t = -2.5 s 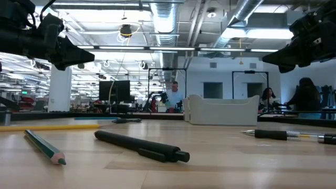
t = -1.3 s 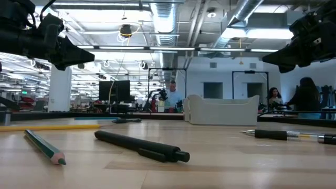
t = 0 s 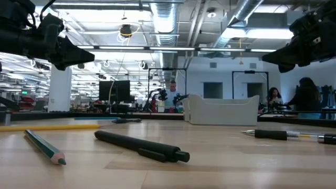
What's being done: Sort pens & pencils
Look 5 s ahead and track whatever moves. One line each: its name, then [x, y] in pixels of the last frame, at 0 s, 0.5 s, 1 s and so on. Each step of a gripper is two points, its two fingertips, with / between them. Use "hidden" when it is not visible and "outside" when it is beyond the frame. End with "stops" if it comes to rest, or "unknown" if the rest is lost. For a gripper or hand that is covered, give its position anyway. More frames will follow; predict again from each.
robot's right gripper: [263, 58]/[262, 59] [261, 55]/[261, 57] [261, 56]/[260, 60] [264, 52]/[259, 62] [264, 49]/[259, 61] [264, 38]/[258, 54] [267, 44]/[261, 58] [267, 37]/[260, 53] [330, 79]/[320, 90] outside outside

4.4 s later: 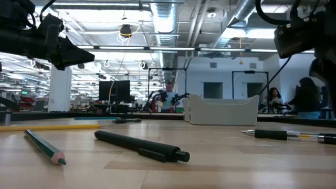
clear gel pen with black grip: [308, 136] [308, 136] [308, 136] [308, 136] [308, 136] [308, 136] [307, 136] [307, 136] [290, 127] [261, 112] [209, 88]
robot's right gripper: outside outside outside outside outside outside outside/[335, 145] outside/[335, 146] [331, 140]/[326, 139] [263, 115]/[262, 115] [216, 88]/[216, 87]

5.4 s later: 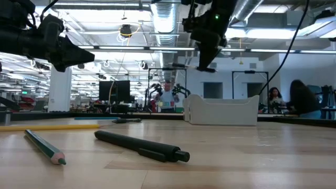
clear gel pen with black grip: [193, 68] [200, 77] [207, 86] hidden hidden hidden hidden hidden hidden hidden hidden
robot's right gripper: [202, 69]/[203, 69] [209, 63]/[211, 63] [213, 87]/[214, 87] [217, 108]/[217, 107] [214, 109]/[215, 109] [214, 110]/[215, 109] [212, 96]/[213, 96] [195, 67]/[197, 67] [170, 47]/[170, 47] [155, 35]/[156, 35] [145, 54]/[145, 53]

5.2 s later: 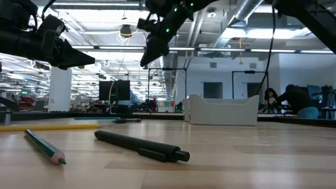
robot's left gripper: [95, 63]/[95, 62] [95, 63]/[95, 62] [95, 62]/[95, 60] [95, 62]/[95, 60] [95, 51]/[96, 49] [94, 63]/[95, 63] [93, 69]/[93, 69] [101, 67]/[106, 66] [101, 69]/[107, 66] [106, 87]/[112, 86] [117, 89]/[125, 87]
robot's right gripper: [141, 66]/[141, 64] [139, 67]/[141, 66] [138, 70]/[143, 71] [141, 72]/[144, 71] [142, 72]/[144, 72] [149, 77]/[151, 77] [161, 81]/[164, 82] [164, 66]/[166, 68] [169, 60]/[170, 63] [173, 55]/[174, 59] [188, 48]/[189, 52]

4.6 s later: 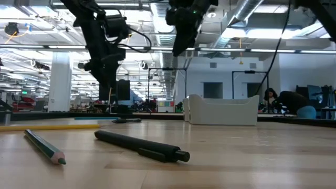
dark pen with rubber grip: [127, 121] [127, 121] [127, 121] [127, 121] [127, 121] [127, 121] [127, 121] [128, 121] [133, 110] [141, 82] [148, 60]
robot's left gripper: [108, 89]/[114, 88] [116, 90]/[124, 88] [124, 105]/[132, 105] [122, 109]/[132, 110] [119, 115]/[131, 115] [115, 125]/[126, 127] [117, 126]/[122, 127] [119, 127]/[120, 127] [121, 123]/[122, 123] [138, 91]/[139, 91] [157, 49]/[158, 48]
robot's right gripper: [175, 51]/[176, 56] [189, 47]/[191, 52] [190, 47]/[192, 52] [190, 47]/[192, 52] [190, 47]/[192, 52] [190, 47]/[192, 52] [190, 47]/[192, 52] [190, 47]/[192, 52] [190, 47]/[192, 52] [193, 36]/[195, 42] [203, 12]/[206, 19]

